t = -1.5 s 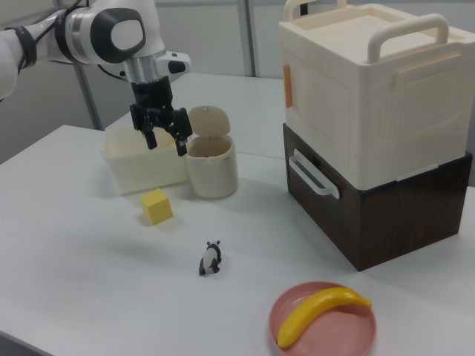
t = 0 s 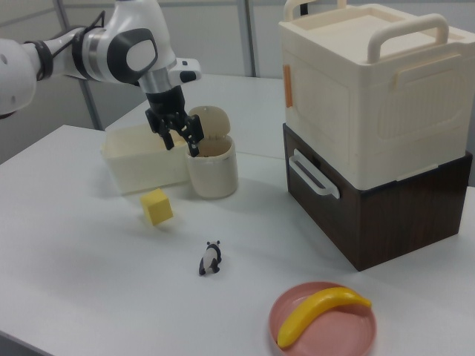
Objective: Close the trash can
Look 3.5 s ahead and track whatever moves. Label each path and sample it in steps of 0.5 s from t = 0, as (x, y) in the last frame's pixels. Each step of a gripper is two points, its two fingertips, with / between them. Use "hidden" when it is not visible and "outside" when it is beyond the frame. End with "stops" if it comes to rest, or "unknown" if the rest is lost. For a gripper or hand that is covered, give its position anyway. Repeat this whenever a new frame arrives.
small cream trash can: (212, 153) (212, 153) (212, 153) (212, 153) (212, 160) (213, 168) stops
gripper: (196, 154)/(173, 148) (210, 131)/(209, 130) (219, 86)/(219, 86) (215, 99)/(214, 99) (210, 114)/(210, 113) (207, 139)/(207, 139) (209, 148)/(208, 148) (197, 148)/(189, 146)

